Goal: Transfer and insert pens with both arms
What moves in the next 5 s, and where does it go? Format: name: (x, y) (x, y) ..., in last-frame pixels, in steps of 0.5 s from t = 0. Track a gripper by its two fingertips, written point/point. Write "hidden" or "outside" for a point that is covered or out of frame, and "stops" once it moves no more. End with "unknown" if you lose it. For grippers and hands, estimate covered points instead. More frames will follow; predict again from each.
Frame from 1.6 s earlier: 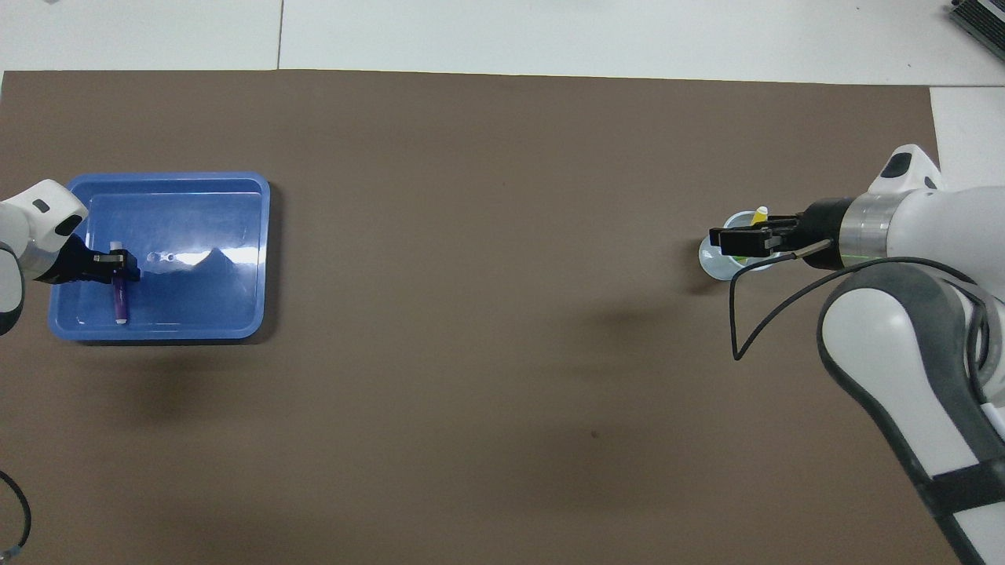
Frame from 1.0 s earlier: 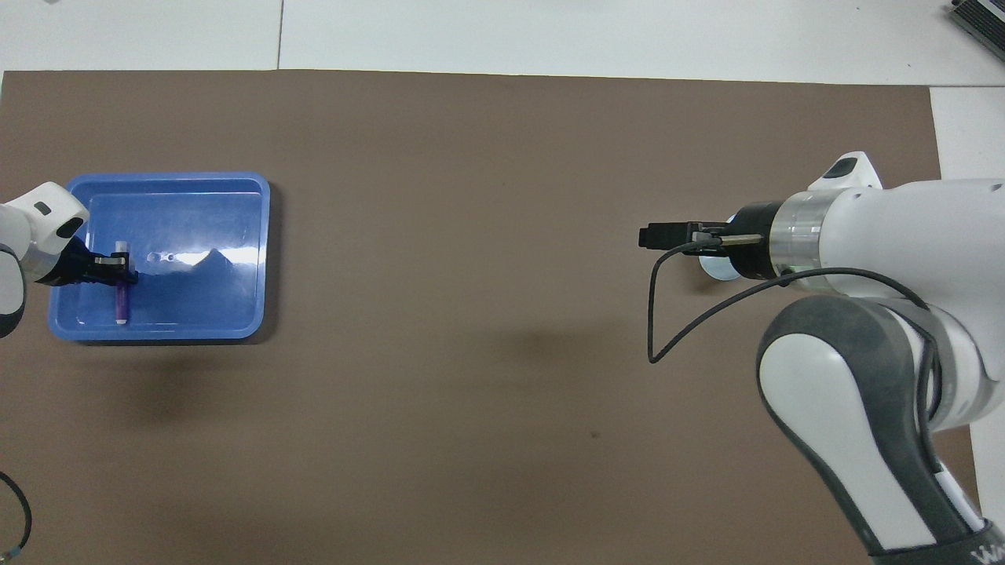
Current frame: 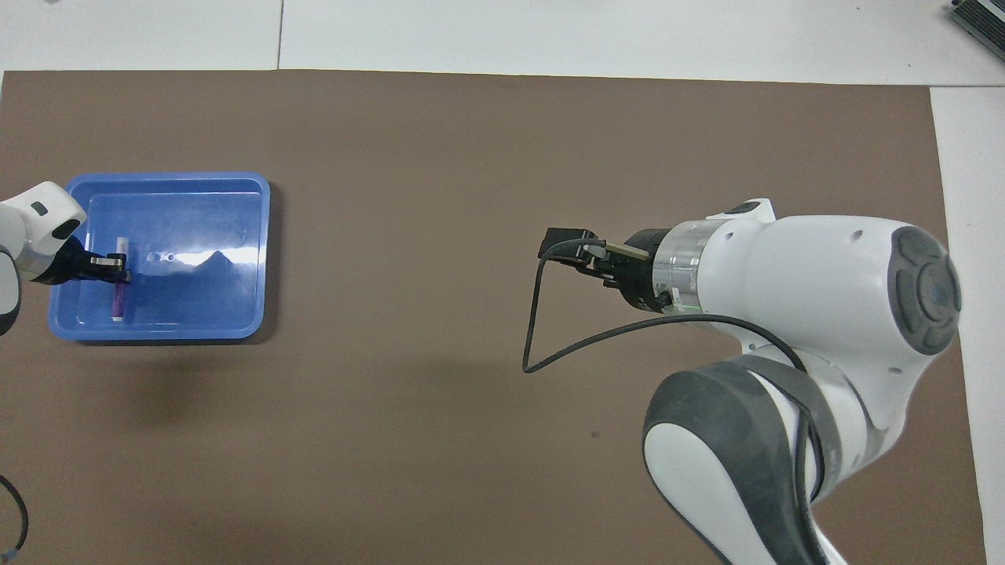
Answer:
purple pen: (119, 279) (125, 273) (135, 271) (165, 276) (223, 282) (288, 296) (361, 296) (401, 294) (414, 297) (423, 300) (426, 301)
robot's left gripper: (123, 275)/(113, 275) (141, 263)/(131, 261) (143, 267)/(133, 265) (170, 273)/(160, 274) (229, 273)/(219, 277) (292, 289)/(284, 296) (368, 289)/(362, 299) (397, 284)/(392, 295) (412, 288)/(407, 300) (419, 292)/(414, 303) (422, 292)/(418, 303)
robot's right gripper: (604, 277)/(544, 251) (599, 280)/(538, 256) (587, 284)/(525, 262) (579, 285)/(517, 261) (539, 291)/(480, 257) (518, 301)/(464, 257) (474, 336)/(423, 291) (473, 344)/(423, 305) (470, 333)/(424, 299) (465, 316)/(425, 286) (455, 308)/(430, 289)

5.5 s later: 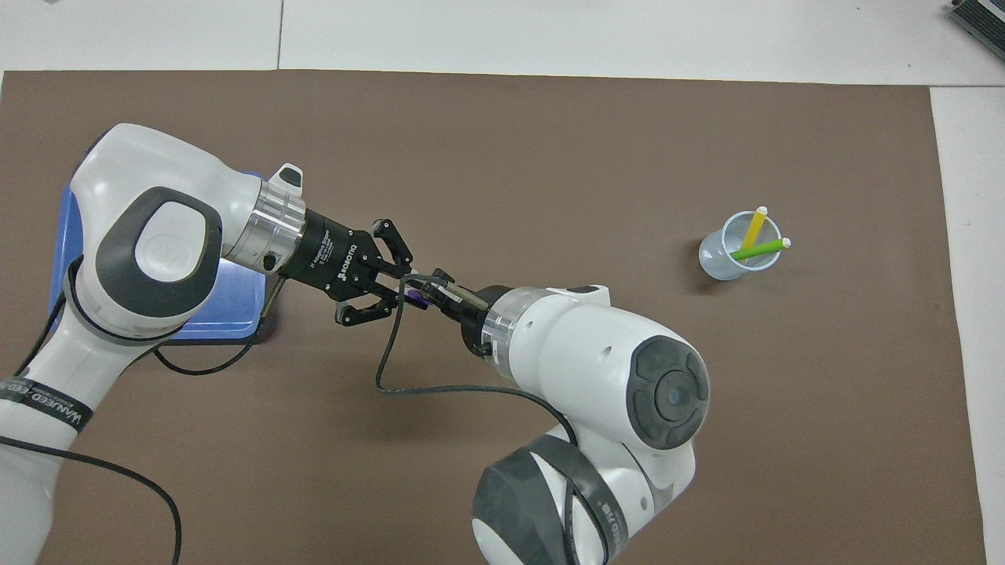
purple pen: (430, 301) (432, 301) (446, 299) (526, 286) (636, 267) (746, 249) (780, 239) (773, 235) (760, 242) (746, 254) (744, 257)
robot's left gripper: (427, 290)/(423, 302) (429, 291)/(425, 302) (431, 288)/(425, 303) (441, 257)/(417, 323) (424, 263)/(397, 327) (381, 267)/(348, 325) (369, 263)/(336, 321) (337, 252)/(306, 309) (272, 216)/(231, 272) (243, 220)/(176, 246) (179, 233)/(103, 217)
robot's right gripper: (453, 309)/(429, 291) (445, 303)/(435, 295) (447, 301)/(437, 294) (481, 291)/(469, 285) (593, 278)/(580, 276) (756, 244)/(742, 247) (812, 240)/(799, 243) (782, 229)/(770, 231) (778, 225)/(764, 228) (805, 217)/(750, 228) (834, 216)/(769, 230)

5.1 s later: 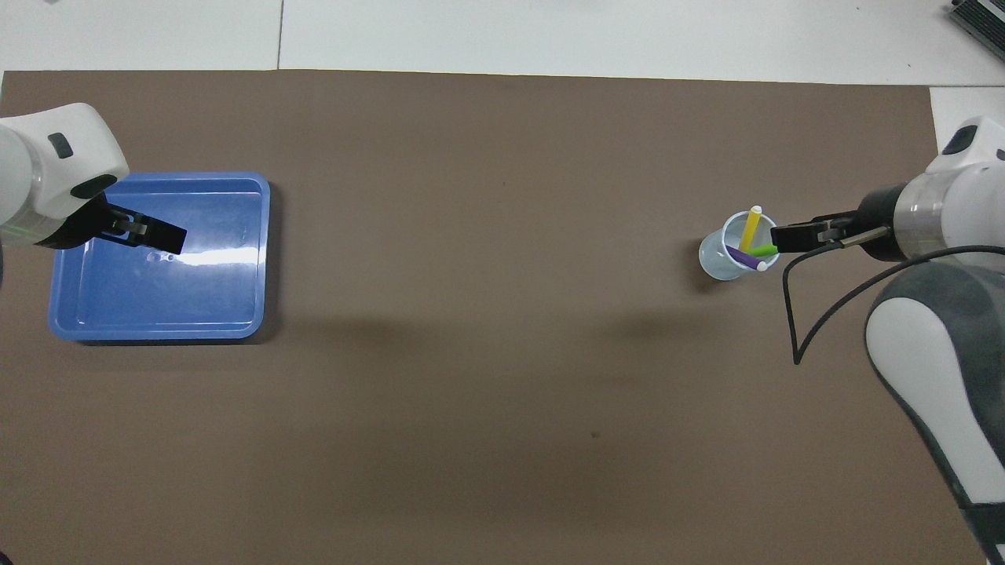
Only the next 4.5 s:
robot's left gripper: (174, 241)/(96, 222) (152, 275)/(65, 253) (112, 302)/(12, 287) (110, 305)/(7, 290) (110, 305)/(7, 291) (108, 305)/(5, 291) (98, 288)/outside (97, 274)/outside (102, 289)/(6, 280) (127, 300)/(32, 287)
robot's right gripper: (843, 221)/(776, 236) (905, 251)/(827, 252) (918, 253)/(832, 252) (926, 257)/(838, 256) (933, 258)/(844, 258) (926, 258)/(838, 259) (964, 258)/(875, 256) (960, 260)/(872, 257) stops

